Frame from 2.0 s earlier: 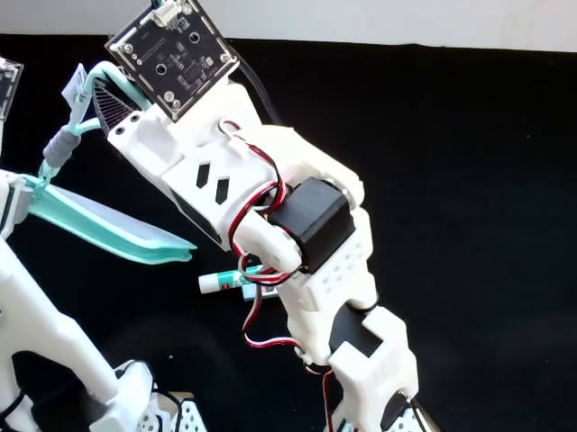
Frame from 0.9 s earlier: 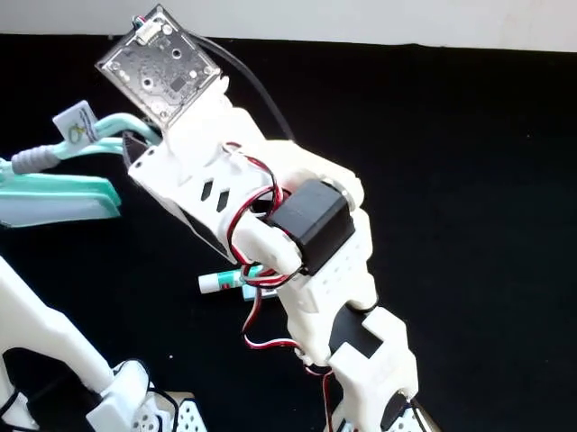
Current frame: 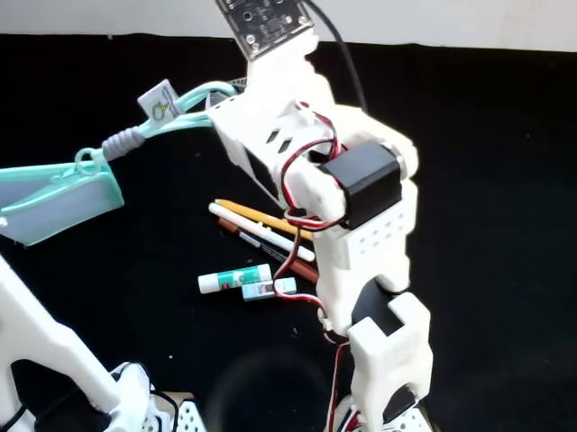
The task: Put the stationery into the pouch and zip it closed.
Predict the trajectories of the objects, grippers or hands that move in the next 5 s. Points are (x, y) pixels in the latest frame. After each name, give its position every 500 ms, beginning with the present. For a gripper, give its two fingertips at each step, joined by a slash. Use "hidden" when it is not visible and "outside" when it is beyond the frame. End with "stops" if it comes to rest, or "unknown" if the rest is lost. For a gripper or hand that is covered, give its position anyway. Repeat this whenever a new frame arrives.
teal mesh zipper pouch: (54, 198) (72, 189) (90, 179) (122, 160) (218, 119) (197, 121) (197, 108) (194, 110) stops
left gripper: (2, 205)/(2, 193) (23, 193)/(22, 181) (47, 178)/(44, 166) (87, 149)/(83, 136) (160, 119)/(157, 107) (144, 120)/(142, 108) (152, 104)/(149, 92) (149, 107)/(145, 95) (146, 108)/(143, 96) (144, 108)/(141, 97) (142, 109)/(139, 97)
right gripper: (208, 95)/(217, 88) (209, 107)/(234, 98) (229, 183)/(254, 174) (277, 169)/(302, 161) (298, 163)/(323, 157) (298, 164)/(323, 158) (298, 166)/(323, 160) (264, 229)/(285, 220) (273, 224)/(294, 213) (283, 219)/(303, 207) (287, 220)/(305, 206)

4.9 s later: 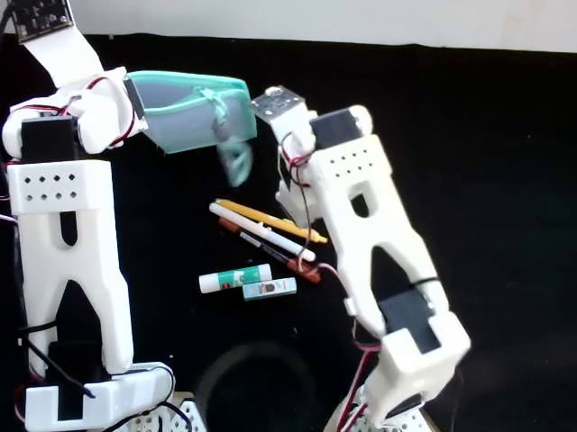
green and white glue stick: (234, 278) (234, 278) (234, 278) (234, 278) hidden hidden hidden (239, 262) (223, 194) (207, 127) (193, 89)
light blue eraser: (269, 289) hidden hidden hidden hidden hidden (271, 304) stops
right gripper: (290, 215)/(310, 202) (272, 240)/(287, 223) (254, 265)/(263, 244) (235, 290)/(240, 265) (232, 291)/(236, 270) (229, 287)/(235, 268) (226, 276)/(237, 258) (223, 260)/(237, 244) (207, 195)/(227, 181) (190, 130)/(217, 118) (175, 92)/(204, 81)

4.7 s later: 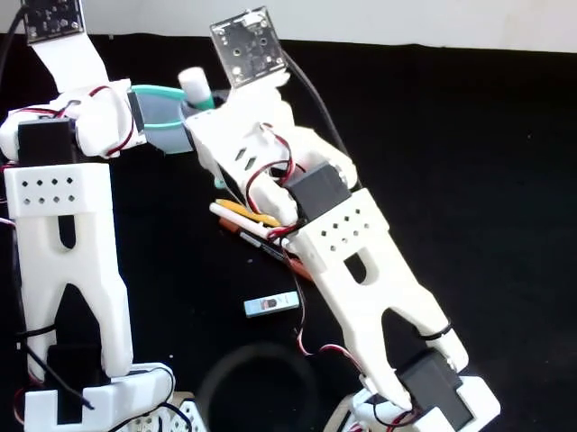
green and white glue stick: (201, 100) (188, 81) (175, 63) (165, 56) (163, 64) (176, 74) (182, 86) (178, 99) (173, 112) stops
right gripper: (184, 104)/(213, 93) (170, 83)/(199, 74) (155, 62)/(185, 55) (146, 54)/(175, 50) (144, 64)/(173, 60) (150, 77)/(183, 71) (162, 84)/(198, 75) (173, 82)/(210, 72) (184, 81)/(223, 69) (206, 167)/(235, 150) (229, 253)/(247, 231)

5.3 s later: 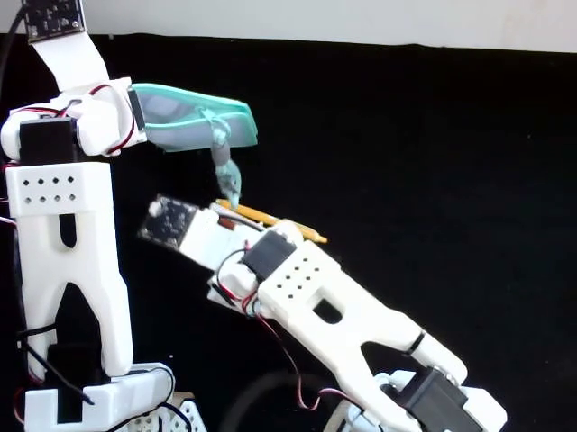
light blue eraser: (271, 304) hidden hidden hidden hidden hidden hidden (197, 130) (165, 72) (155, 61) (156, 63)
left gripper: (143, 117)/(141, 105) (143, 117)/(141, 105) (143, 117)/(141, 105) (143, 117)/(141, 105) (143, 117)/(141, 105) (143, 117)/(141, 105) (143, 117)/(141, 105) (143, 117)/(141, 105) (143, 117)/(141, 105) (143, 111)/(140, 99) (142, 103)/(139, 91)
right gripper: (243, 304)/(254, 279) (248, 309)/(257, 286) (254, 313)/(260, 292) (255, 308)/(260, 289) (249, 289)/(257, 273) (237, 258)/(249, 245) (209, 197)/(228, 185) (174, 122)/(199, 110) (142, 62)/(167, 51) (132, 50)/(157, 40) (134, 52)/(160, 44)

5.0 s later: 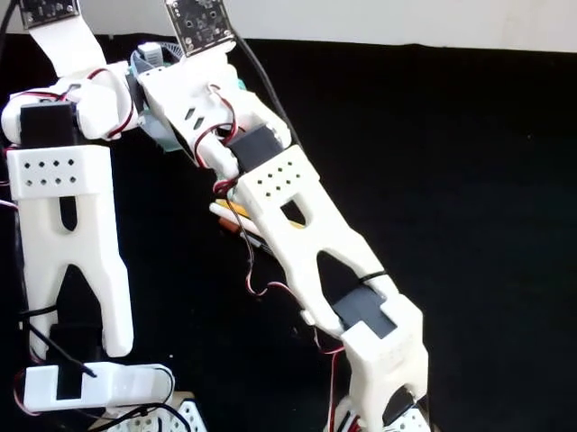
light blue eraser: (156, 63) (165, 68) hidden (164, 129) stops
right gripper: (134, 52)/(160, 44) (146, 61)/(175, 56) (150, 67)/(185, 65) (159, 69)/(198, 56) (178, 105)/(213, 88) (206, 172)/(232, 155) (235, 241)/(256, 223) (245, 254)/(263, 234) (245, 250)/(262, 229) (243, 242)/(260, 222) (246, 242)/(257, 225)

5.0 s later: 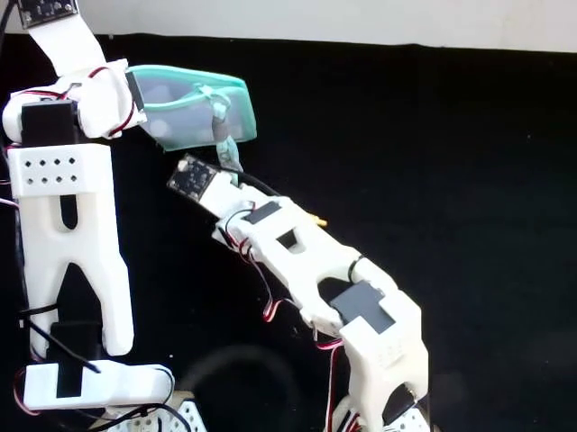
white pen: hidden hidden hidden hidden (255, 272) (255, 273) (255, 273) (253, 274) (247, 254) (240, 201) (218, 126)
brown and black marker: hidden hidden (287, 274) (276, 283) (266, 293) (265, 301) (264, 306) (264, 317) (264, 334) stops
right gripper: (246, 242)/(257, 225) (251, 243)/(260, 229) (259, 263)/(268, 247) (253, 264)/(267, 245) (248, 266)/(267, 243) (246, 273)/(265, 250) (242, 279)/(260, 257) (239, 281)/(252, 264) (240, 257)/(250, 247) (224, 185)/(237, 177) (198, 100)/(216, 93)

